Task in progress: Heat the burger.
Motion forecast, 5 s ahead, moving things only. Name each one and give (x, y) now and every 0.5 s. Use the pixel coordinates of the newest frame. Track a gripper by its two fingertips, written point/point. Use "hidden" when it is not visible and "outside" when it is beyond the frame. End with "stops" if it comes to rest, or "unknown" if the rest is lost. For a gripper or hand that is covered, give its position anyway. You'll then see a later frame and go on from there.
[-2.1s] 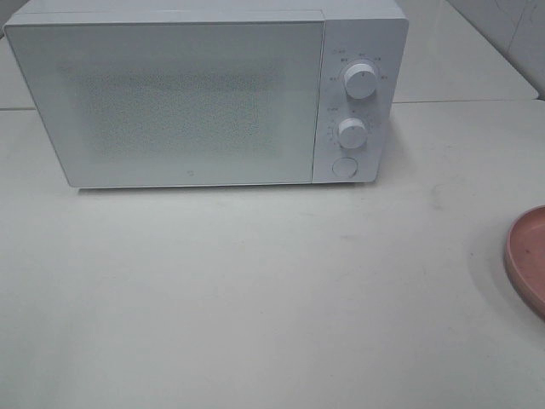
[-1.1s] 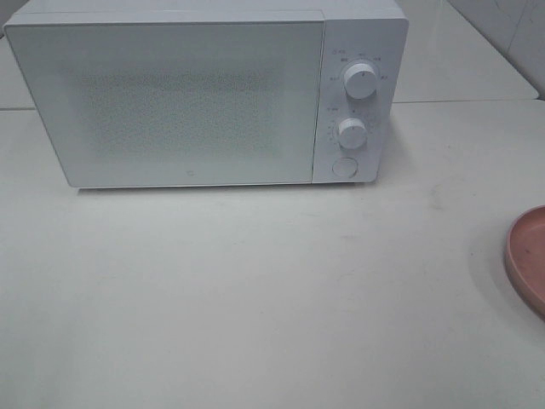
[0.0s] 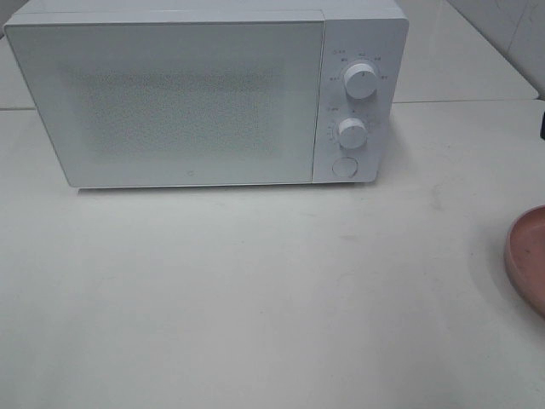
black robot gripper: outside (521, 70)/(528, 73) (490, 103)/(498, 105) (430, 126)/(439, 128) (391, 157)/(400, 159) (383, 169)/(391, 172) (381, 176)/(388, 181) (387, 195)/(391, 201) (392, 213)/(393, 221) (371, 208)/(371, 216) (361, 182)/(361, 190)

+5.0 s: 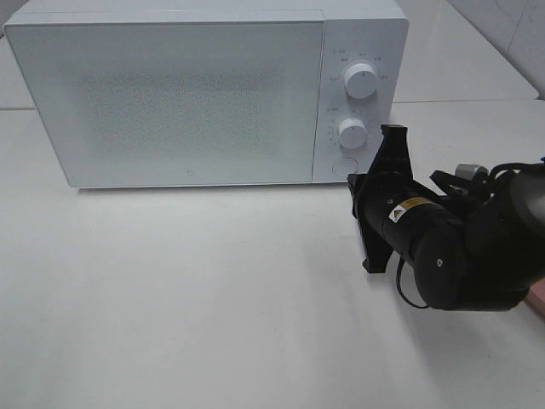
white microwave door: (175, 104) (175, 104) (175, 104) (175, 104) (174, 109) (158, 131) (122, 163) (87, 196) stops
black robot gripper: (361, 182)/(361, 190) (353, 171)/(353, 178) (349, 169)/(349, 175) (346, 166)/(346, 172) (343, 165)/(343, 171) (344, 163)/(344, 169) (347, 161)/(347, 167) (351, 158)/(351, 164) (362, 194)/(365, 199) (375, 234)/(382, 239) (388, 274)/(399, 278)

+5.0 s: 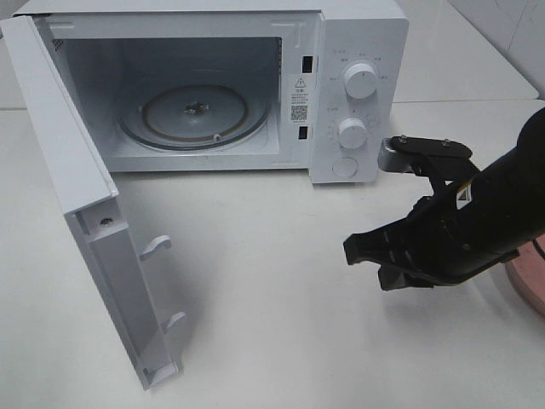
pink plate: (530, 259) (530, 259) (530, 259) (530, 259) (530, 259) (530, 259) (531, 261) (536, 264) (540, 265) (542, 260) hidden
black robot gripper: (388, 274)/(399, 278) (469, 300)/(481, 303) (511, 304)/(535, 295) (506, 295)/(543, 281) (491, 285)/(542, 268) (480, 298)/(530, 277) (504, 296)/(518, 285) (517, 297)/(528, 286) (529, 296)/(537, 286) (531, 286)/(538, 279) (538, 283)/(543, 274)

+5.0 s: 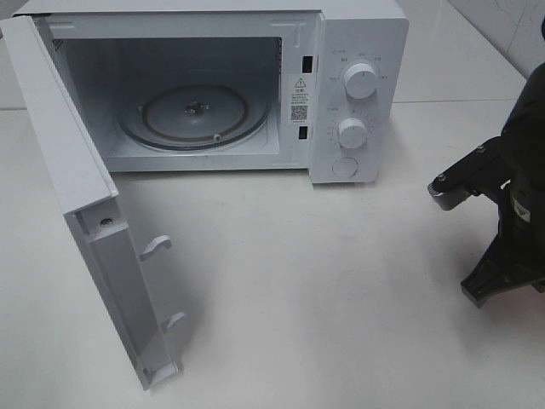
pink plate: hidden (531, 217) (520, 220) (483, 231) (428, 233) (376, 224) (340, 211) (330, 206) (319, 201) (305, 208) (268, 187)
burger with lettuce and cheese: hidden hidden (528, 169) (474, 179) (403, 179) (344, 172) (306, 163) (293, 162) (280, 162) (269, 174) (239, 156)
black robot gripper: (538, 283)/(543, 274) (536, 247)/(542, 236) (536, 227)/(541, 213) (525, 207)/(528, 190) (473, 204)/(474, 188) (414, 200)/(413, 184) (385, 189)/(382, 174) (382, 179)/(379, 164) (380, 169)/(377, 154) (362, 174)/(358, 160) (313, 153)/(310, 140)

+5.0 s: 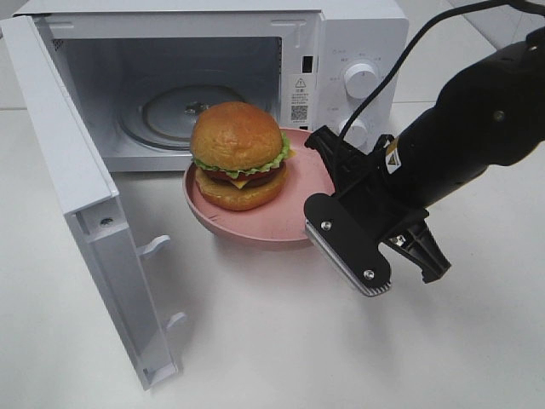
pink plate: (268, 187) (238, 164) (210, 149) (194, 131) (195, 118) (199, 114) stops
burger with lettuce and cheese: (239, 156) (215, 134) (191, 120) (180, 100) (183, 86) stops
black robot gripper: (313, 153)/(310, 140) (284, 127)/(281, 115) (257, 110)/(254, 99) (238, 92)/(235, 82) (231, 80)/(228, 70) (226, 76)/(224, 67) (221, 75)/(218, 65) (227, 84)/(217, 59) (242, 116)/(228, 56) (255, 154)/(259, 55) (274, 186)/(300, 53)

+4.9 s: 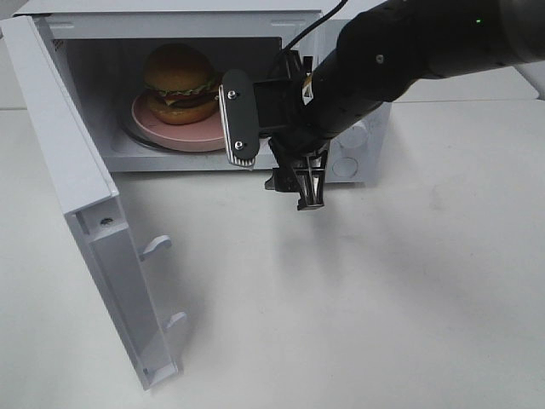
black robot gripper: (269, 183)/(289, 53) (294, 196)/(345, 55) (368, 228)/(404, 223) (431, 212)/(473, 212) (468, 203)/(514, 204) outside outside outside outside outside outside

